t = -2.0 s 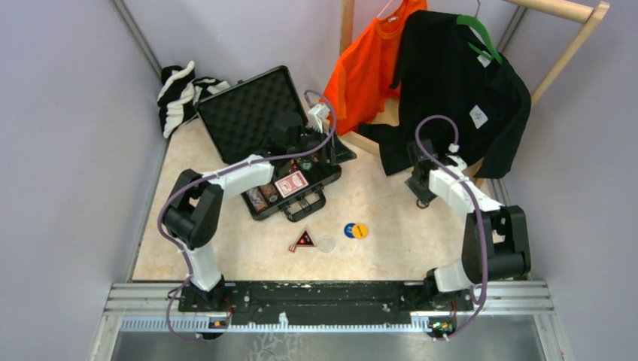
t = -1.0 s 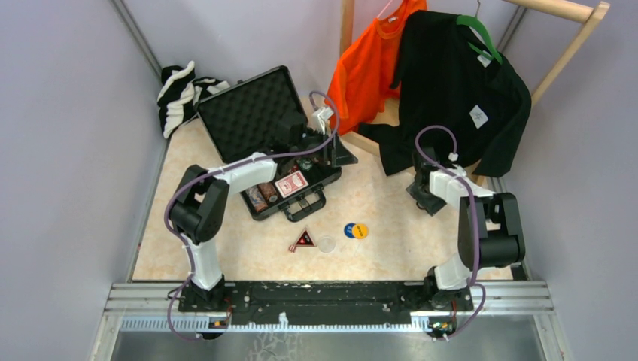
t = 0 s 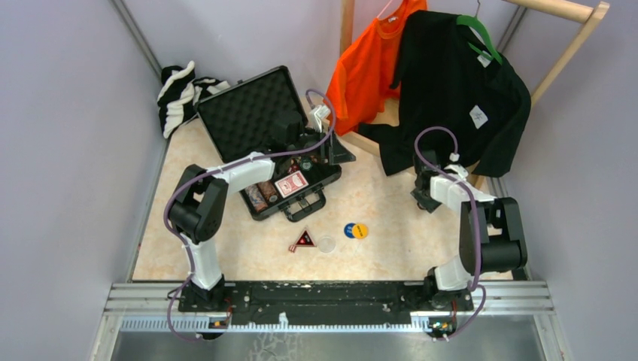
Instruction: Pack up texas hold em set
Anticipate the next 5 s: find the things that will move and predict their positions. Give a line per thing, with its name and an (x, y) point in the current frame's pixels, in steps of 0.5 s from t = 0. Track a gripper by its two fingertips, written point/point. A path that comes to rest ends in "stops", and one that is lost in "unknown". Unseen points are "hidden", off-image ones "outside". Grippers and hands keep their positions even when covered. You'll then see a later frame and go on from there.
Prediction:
dark poker chip: (423, 203) (419, 205) (403, 196) hidden hidden (389, 207) (419, 215) (440, 221) stops
robot's left gripper: (347, 155)/(355, 157) (347, 157)/(355, 159) (349, 163)/(357, 164) (351, 173)/(358, 172) (351, 175)/(357, 173) (351, 181)/(356, 178) (346, 172)/(355, 172) (314, 143)/(329, 150) (295, 138)/(310, 145) stops
robot's right gripper: (422, 200)/(429, 207) (418, 201)/(425, 208) (402, 190)/(410, 196) (378, 181)/(387, 185) (355, 186)/(365, 189) (349, 185)/(359, 187) (409, 179)/(431, 195) (434, 202)/(451, 220) (429, 208)/(444, 222) (434, 214)/(447, 228) (438, 216)/(446, 225)

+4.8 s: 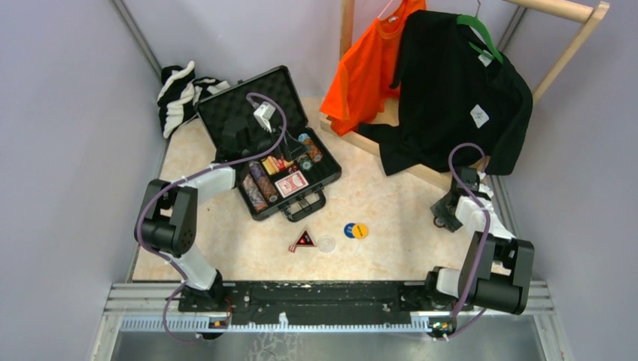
dark poker chip: (440, 221) (440, 221) (440, 221) (439, 223) (438, 225) (432, 228) (405, 212) (381, 202) (358, 195) (344, 191) hidden
robot's left gripper: (297, 141)/(310, 147) (297, 141)/(310, 146) (298, 141)/(311, 146) (298, 141)/(311, 147) (298, 142)/(311, 148) (302, 141)/(314, 146) (307, 151)/(318, 153) (304, 156)/(317, 157) (304, 165)/(316, 163) (308, 169)/(320, 166) (314, 177)/(324, 172)
robot's right gripper: (437, 216)/(446, 226) (434, 213)/(446, 226) (434, 216)/(446, 226) (435, 217)/(445, 225) (436, 218)/(444, 225) (430, 225)/(439, 231) (403, 208)/(412, 212) (375, 195)/(384, 197) (354, 193)/(364, 194) (340, 188)/(349, 188) (326, 185)/(336, 184)

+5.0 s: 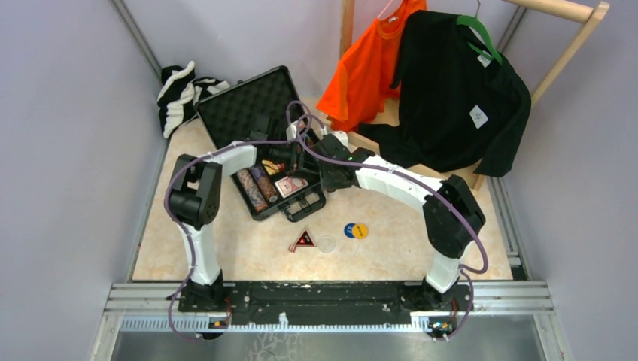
dark poker chip: hidden hidden hidden hidden hidden hidden hidden hidden hidden (305, 171) (286, 179)
robot's left gripper: (314, 178)/(324, 173) (320, 181)/(327, 176) (319, 177)/(327, 172) (318, 173)/(325, 167) (319, 175)/(323, 170) (319, 182)/(322, 177) (322, 183)/(324, 180) (323, 183)/(324, 183) (324, 182)/(324, 182) (310, 164)/(310, 164) (290, 175)/(290, 175)
robot's right gripper: (326, 185)/(336, 184) (320, 186)/(330, 184) (318, 184)/(328, 183) (315, 181)/(325, 179) (315, 183)/(325, 181) (315, 184)/(325, 182) (316, 184)/(326, 182) (316, 185)/(325, 182) (310, 188)/(334, 183) (352, 179)/(378, 180) (343, 196)/(366, 197)

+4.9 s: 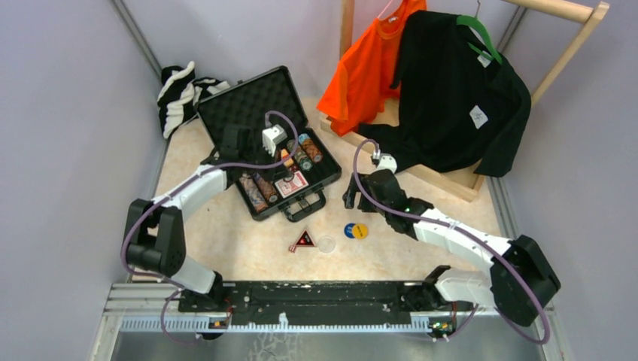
dark poker chip: (288, 177) (272, 193) stops
robot's left gripper: (292, 173)/(292, 173) (282, 183)/(282, 183) (279, 193)/(279, 193) (276, 192)/(276, 192) (275, 191)/(275, 191) (275, 191)/(275, 191) (275, 189)/(276, 190) (279, 178)/(281, 180) (268, 136)/(293, 146) (264, 133)/(290, 142) (266, 138)/(291, 147)
robot's right gripper: (344, 195)/(367, 197) (340, 206)/(362, 207) (340, 209)/(362, 210) (339, 208)/(361, 209) (339, 208)/(361, 209) (339, 208)/(361, 208) (338, 207)/(361, 208) (340, 206)/(363, 207) (346, 214)/(373, 210) (348, 230)/(369, 226) (352, 230)/(365, 228)

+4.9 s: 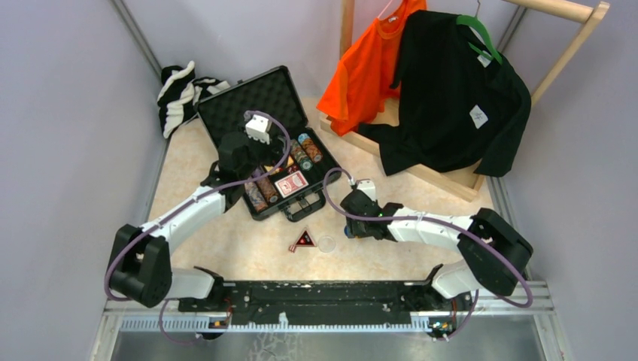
yellow blind button: hidden (358, 230) (358, 230) hidden hidden hidden (349, 203) stops
robot's right gripper: (352, 230)/(365, 228) (355, 226)/(366, 225) (340, 208)/(359, 205) (352, 232)/(374, 229) (351, 232)/(367, 229) (353, 229)/(364, 228) (346, 210)/(369, 207) (339, 203)/(361, 197) (338, 205)/(358, 201) stops

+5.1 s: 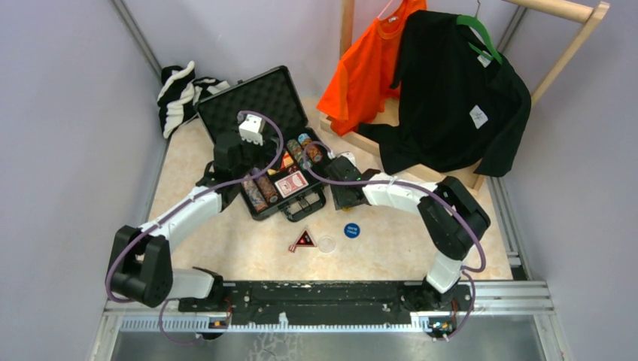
yellow blind button: (348, 204) (327, 180) (299, 172) (299, 175) (303, 173) stops
robot's right gripper: (340, 204)/(352, 201) (321, 176)/(333, 173) (292, 170)/(305, 165) (300, 178)/(322, 170) (339, 192)/(363, 187) (346, 230)/(368, 224) (344, 232)/(364, 227) (341, 228)/(362, 224) (342, 230)/(359, 227) (344, 231)/(357, 228) (340, 223)/(353, 219)

